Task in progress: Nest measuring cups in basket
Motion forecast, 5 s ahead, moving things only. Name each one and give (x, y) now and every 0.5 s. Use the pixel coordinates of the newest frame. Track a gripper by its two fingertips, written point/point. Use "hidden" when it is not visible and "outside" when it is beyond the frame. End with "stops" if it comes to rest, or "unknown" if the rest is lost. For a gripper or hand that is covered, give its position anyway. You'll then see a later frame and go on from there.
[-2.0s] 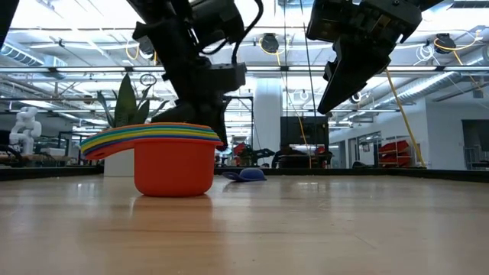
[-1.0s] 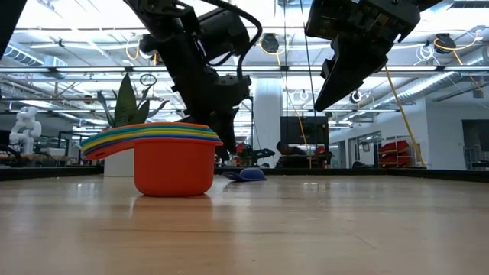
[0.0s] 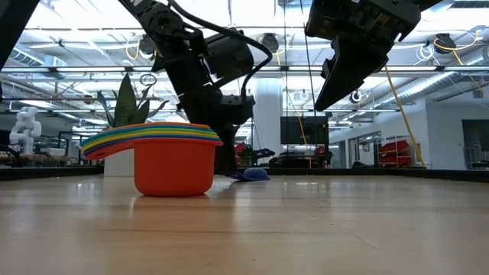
purple measuring cup: (251, 175) (256, 175) (257, 175) (259, 174) (263, 171) (272, 139) (259, 66) (248, 5) hidden hidden hidden
robot's left gripper: (233, 170)/(228, 175) (235, 162)/(232, 168) (244, 165)/(240, 171) (246, 172)/(244, 178) (244, 173)/(244, 174) (253, 129)/(253, 129) (227, 51)/(227, 51) outside outside outside outside
robot's right gripper: (323, 112)/(319, 117) (323, 112)/(320, 117) (323, 112)/(320, 117) (323, 112)/(320, 117) (323, 112)/(320, 117) (333, 119)/(330, 121) (330, 70)/(331, 72) (293, 8)/(292, 16) outside outside outside

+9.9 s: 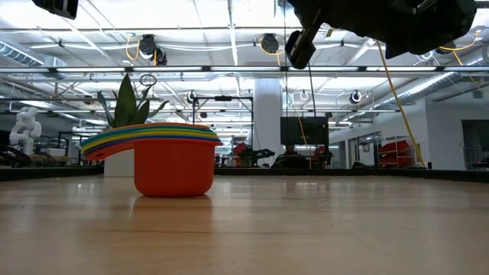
purple measuring cup: hidden (214, 11) (192, 32) (158, 63) (175, 82) (180, 95) (175, 101) (170, 102) (167, 102) (160, 99) (164, 129)
robot's left gripper: outside outside outside (104, 6)/(104, 7) (119, 33)/(119, 35) (131, 43)/(128, 49) (130, 56)/(127, 63) (126, 61)/(122, 67) (108, 67)/(102, 71) (98, 69)/(91, 71) (108, 71)/(101, 75)
robot's right gripper: outside outside/(258, 2) outside/(252, 13) outside stops

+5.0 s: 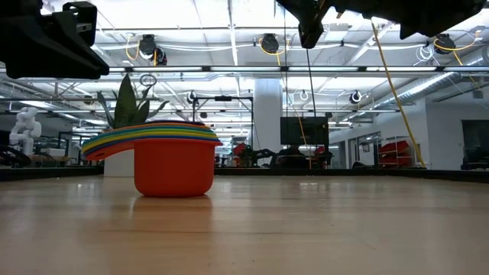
purple measuring cup: (164, 129) (164, 129) (164, 129) (164, 129) (164, 129) (164, 129) (170, 130) (173, 130) (175, 131) stops
red measuring cup: (165, 166) (165, 166) (165, 166) (165, 166) (165, 166) (165, 166) (174, 165) (177, 165) (178, 165) stops
blue measuring cup: (162, 155) (162, 155) (162, 155) (162, 155) (162, 155) (162, 155) (170, 154) (173, 155) (175, 155) stops
yellow measuring cup: (161, 148) (161, 148) (161, 148) (161, 148) (161, 148) (161, 148) (169, 148) (172, 148) (174, 148) stops
teal measuring cup: (160, 142) (160, 142) (160, 142) (160, 142) (160, 142) (160, 142) (168, 141) (172, 142) (173, 142) stops
orange measuring cup: (164, 135) (164, 135) (164, 135) (164, 135) (164, 135) (164, 135) (170, 135) (173, 136) (175, 136) stops
robot's left gripper: (108, 71)/(101, 75) (124, 71)/(106, 76) (150, 61)/(138, 54) (146, 115)/(113, 113) (151, 132)/(126, 135) (150, 147)/(123, 152) (144, 148)/(130, 150) (142, 148)/(125, 150) (128, 157)/(110, 163) (124, 159)/(113, 162) (123, 159)/(114, 162)
robot's right gripper: outside outside outside/(266, 6) outside outside outside stops

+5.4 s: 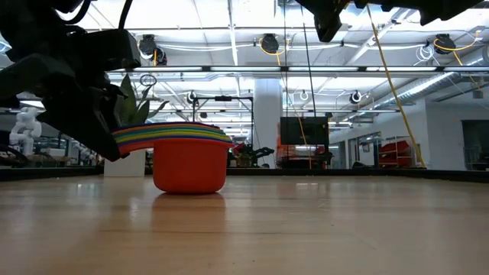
purple measuring cup: (180, 131) (185, 129) (194, 117) (212, 93) (236, 68) (236, 112) (239, 146) (241, 167) stops
red measuring cup: (183, 163) (187, 162) (196, 151) (217, 127) (244, 97) (234, 137) (227, 147) (222, 153) stops
blue measuring cup: (180, 154) (185, 152) (194, 140) (213, 116) (239, 88) (233, 128) (225, 139) (220, 146) stops
yellow measuring cup: (179, 147) (184, 145) (193, 133) (212, 109) (238, 81) (233, 122) (224, 135) (219, 142) stops
teal measuring cup: (178, 141) (183, 139) (193, 127) (211, 103) (236, 76) (233, 118) (223, 129) (218, 135) stops
orange measuring cup: (180, 135) (185, 133) (194, 121) (212, 98) (236, 72) (235, 114) (264, 153) (281, 177) stops
robot's left gripper: (127, 157)/(119, 160) (129, 155)/(121, 158) (139, 145)/(131, 147) (155, 131)/(148, 131) (187, 100)/(181, 98) (190, 120)/(188, 122) (177, 135)/(176, 135) (176, 135)/(175, 136) (176, 135)/(175, 136) (179, 133)/(178, 133) (173, 133)/(172, 134)
robot's right gripper: outside outside/(284, 2) outside outside/(296, 9) outside/(361, 16) (327, 73)/(331, 84) (307, 92)/(311, 105) (305, 94)/(310, 106) (305, 94)/(310, 107) (276, 74)/(285, 90) (215, 79)/(232, 88)

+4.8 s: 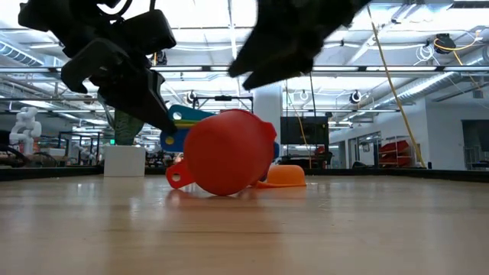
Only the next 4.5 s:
red measuring cup: (225, 154) (225, 154) (225, 154) (225, 154) (225, 154) (222, 154) (220, 154) (221, 155) (229, 158) (238, 158)
robot's left gripper: (177, 132)/(175, 132) (174, 133)/(172, 134) (175, 132)/(174, 132) (175, 132)/(173, 132) (175, 132)/(173, 132) (171, 129)/(169, 129) (168, 129)/(166, 129) (165, 128)/(162, 128) (164, 119)/(157, 120) (181, 115)/(172, 118)
robot's right gripper: (233, 86)/(247, 96) (214, 76)/(231, 88) (210, 106)/(228, 114) (197, 124)/(217, 130) (194, 131)/(214, 137) (191, 135)/(209, 142) (191, 136)/(209, 144) (195, 145)/(208, 151) (199, 148)/(207, 152) (200, 149)/(208, 154)

